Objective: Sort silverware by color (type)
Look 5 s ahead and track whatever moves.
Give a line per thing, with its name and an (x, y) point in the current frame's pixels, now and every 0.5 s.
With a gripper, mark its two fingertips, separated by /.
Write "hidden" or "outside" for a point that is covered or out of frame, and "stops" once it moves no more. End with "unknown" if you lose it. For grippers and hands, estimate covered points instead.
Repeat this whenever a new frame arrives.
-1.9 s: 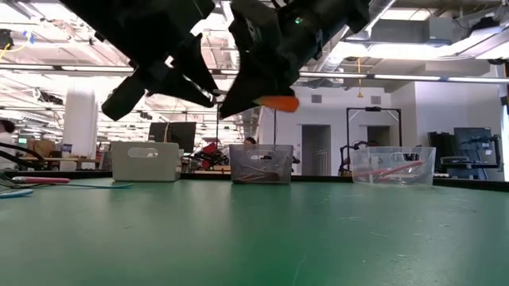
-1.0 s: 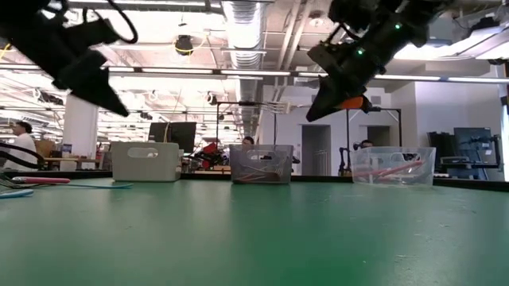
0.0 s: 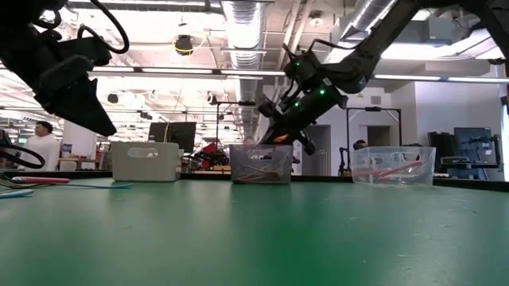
orange-handled fork: (268, 141) (262, 173) stops
blue-handled fork: (89, 186) (89, 186) (89, 186) (87, 186) (118, 132) (158, 77) (162, 124) (189, 130) (205, 127) (214, 116) (209, 87)
red-handled fork: (34, 180) (34, 180) (34, 180) (33, 180) (117, 164) (126, 178) stops
robot's left gripper: (110, 133)/(115, 132) (102, 141)/(104, 140) (73, 176)/(71, 181) (59, 191)/(59, 191) (141, 127)/(141, 127) (147, 92)/(147, 92) (154, 130)/(153, 131) (178, 123)/(177, 124) (201, 111)/(199, 112) (180, 87)/(179, 85) (195, 60)/(192, 46)
robot's right gripper: (260, 144)/(262, 146) (253, 125)/(265, 135) (259, 84)/(269, 94) (266, 77)/(276, 86) (272, 91)/(281, 107) (242, 110)/(250, 133) (188, 87)/(196, 124) (195, 123)/(203, 145) (198, 138)/(198, 140) (218, 122)/(219, 122) (210, 88)/(210, 89)

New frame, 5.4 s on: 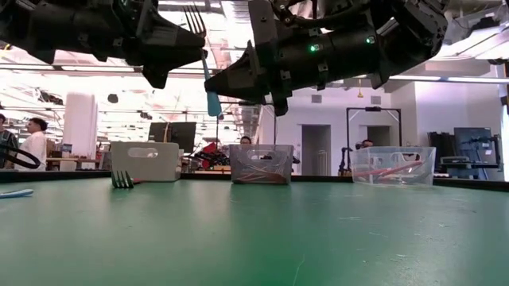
blue-handled fork: (205, 64) (203, 79) (166, 96) hidden hidden hidden hidden hidden hidden hidden hidden
red-handled fork: (126, 180) (126, 180) (126, 180) (126, 180) (126, 180) (126, 180) (126, 180) (140, 177) (184, 159) (226, 120) (247, 90)
robot's left gripper: (207, 53)/(205, 43) (206, 75)/(206, 75) (170, 90)/(170, 90) (159, 130)/(161, 130) (171, 115)/(169, 116) (145, 138)/(131, 141) (136, 181)/(120, 184) (128, 188)/(123, 189) (190, 159)/(189, 160) (244, 104)/(246, 103) (254, 82)/(255, 81)
robot's right gripper: (209, 86)/(210, 87) (209, 89)/(214, 97) (213, 114)/(222, 123) (215, 119)/(224, 129) (218, 128)/(229, 137) (216, 121)/(226, 132) (218, 127)/(228, 137) (220, 131)/(230, 141) (248, 98)/(258, 106) (262, 81)/(274, 91) (248, 59)/(259, 71)

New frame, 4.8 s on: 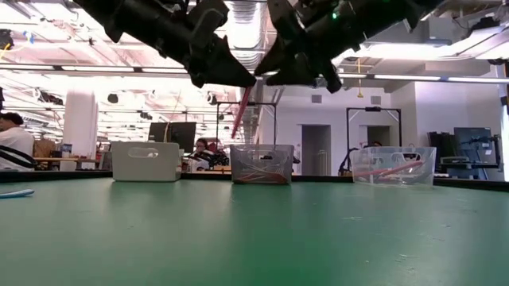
red-handled fork: (246, 95) (252, 82) (308, 86) (357, 115) (379, 153) (387, 168) stops
blue-handled utensil: (14, 194) (14, 194) (14, 194) (14, 194) (14, 194) (14, 194) (14, 194) (18, 197) (56, 174) (114, 132) (155, 116)
robot's left gripper: (254, 84)/(255, 83) (255, 78)/(256, 77) (246, 95)/(247, 93) (231, 114)/(231, 113) (183, 150)/(182, 148) (115, 139)/(113, 138) outside outside (66, 175)/(66, 175) (157, 90)/(157, 90) (156, 112)/(160, 112)
robot's right gripper: (257, 75)/(269, 85) (250, 62)/(256, 68) (288, 67)/(289, 67) (364, 93)/(365, 93) (378, 132)/(383, 130) (357, 113)/(371, 112) (320, 75)/(332, 81) (322, 69)/(332, 76) (320, 64)/(330, 73) (314, 72)/(325, 79) (308, 85)/(319, 91)

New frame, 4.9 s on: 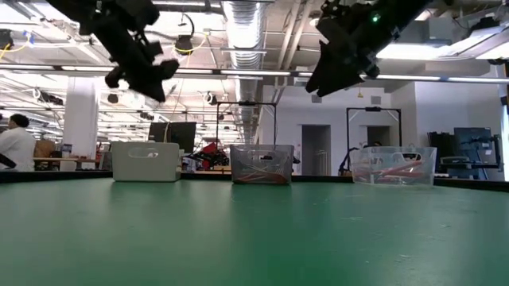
blue-handled utensil: hidden hidden hidden hidden hidden hidden hidden (12, 194) (13, 194) (30, 165) (106, 94)
robot's left gripper: (162, 99)/(164, 99) (158, 117)/(165, 116) (80, 110)/(84, 106) outside outside outside outside outside outside outside (120, 87)/(120, 87)
robot's right gripper: (307, 90)/(318, 94) (311, 72)/(322, 80) (311, 71)/(321, 79) (312, 65)/(322, 74) (312, 65)/(322, 74) (313, 64)/(323, 73) (317, 61)/(326, 70) (317, 59)/(326, 69) (317, 60)/(326, 70) (315, 56)/(324, 67) (312, 52)/(321, 64)

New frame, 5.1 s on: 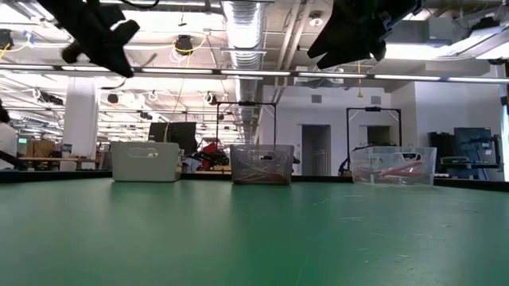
blue-handled utensil: (131, 74) (150, 122) hidden hidden hidden hidden hidden hidden hidden hidden hidden
robot's left gripper: (130, 79)/(130, 79) (153, 119)/(154, 118) (166, 119)/(173, 117) (172, 41)/(171, 34) (145, 14)/(145, 13) (127, 14)/(127, 14) (123, 11)/(123, 10) (130, 42)/(129, 41) (123, 38)/(123, 38) (124, 55)/(124, 54) (124, 72)/(123, 71)
robot's right gripper: (310, 54)/(319, 66) (309, 55)/(319, 67) (319, 57)/(328, 69) (386, 8)/(384, 25) (364, 39)/(362, 47) (389, 37)/(385, 45) (383, 58)/(380, 65) (383, 71)/(381, 78) (394, 52)/(389, 60) (400, 59)/(394, 66) (401, 80)/(396, 86)

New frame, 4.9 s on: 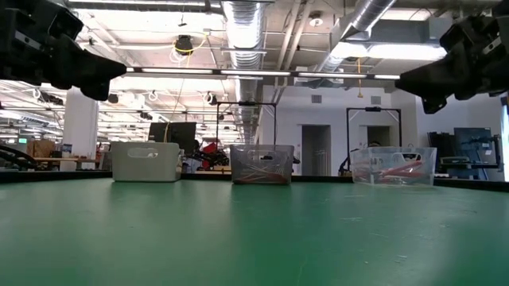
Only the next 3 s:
robot's right gripper: (401, 76)/(395, 83) (404, 95)/(398, 101) stops

